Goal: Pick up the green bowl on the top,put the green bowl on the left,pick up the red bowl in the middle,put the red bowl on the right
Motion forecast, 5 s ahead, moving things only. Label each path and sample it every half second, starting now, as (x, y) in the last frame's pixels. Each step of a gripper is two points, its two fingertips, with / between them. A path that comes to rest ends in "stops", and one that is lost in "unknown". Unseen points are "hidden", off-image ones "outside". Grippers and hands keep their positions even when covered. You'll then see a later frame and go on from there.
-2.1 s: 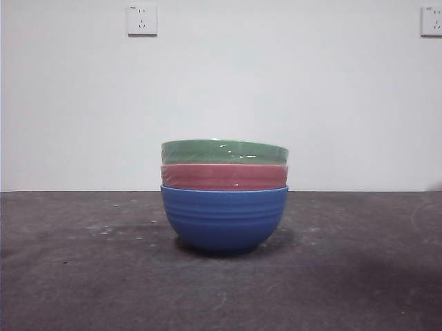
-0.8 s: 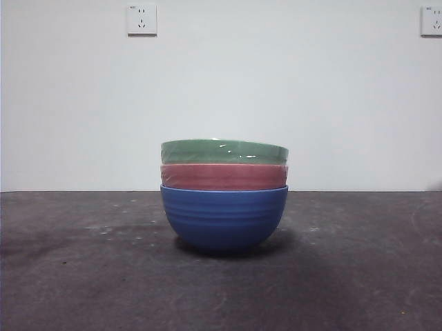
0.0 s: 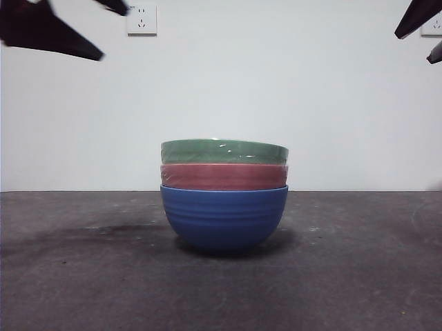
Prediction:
green bowl: (224, 177) (224, 177) (224, 177) (212, 161) (185, 93) (90, 104) (70, 226) stops
red bowl: (224, 200) (224, 200) (223, 200) (213, 200) (217, 201) stops
blue bowl: (224, 219) (224, 219) (223, 219) (214, 217) (217, 218) stops
left gripper: (127, 13)/(102, 58) (237, 98)/(215, 110) (226, 152)/(211, 146) (222, 135)/(218, 131) (204, 65)/(198, 60) (121, 76)/(116, 72) (104, 202)/(97, 196) (124, 111)/(94, 113) outside outside outside
right gripper: (398, 37)/(429, 61) (397, 39)/(428, 63) (397, 39)/(428, 63) (397, 39)/(428, 63) (397, 39)/(428, 63) (397, 39)/(428, 63) (396, 38)/(427, 63) (357, 27)/(385, 53) (215, 86)/(242, 102) (189, 167)/(204, 165) (185, 185)/(191, 180)

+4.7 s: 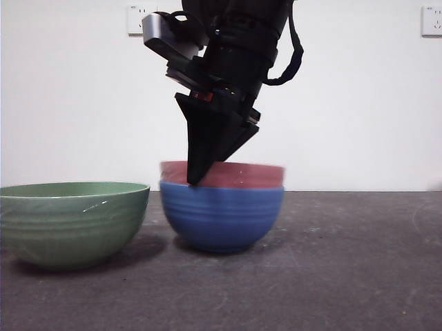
red bowl: (222, 199) (216, 197) (249, 101) (421, 53) (371, 212) (365, 221) stops
right gripper: (192, 184)/(199, 178) (181, 184)/(187, 179) (214, 86)/(220, 81) (390, 34)/(397, 30) (318, 187)/(327, 182) (303, 122)/(332, 123) outside outside outside outside outside

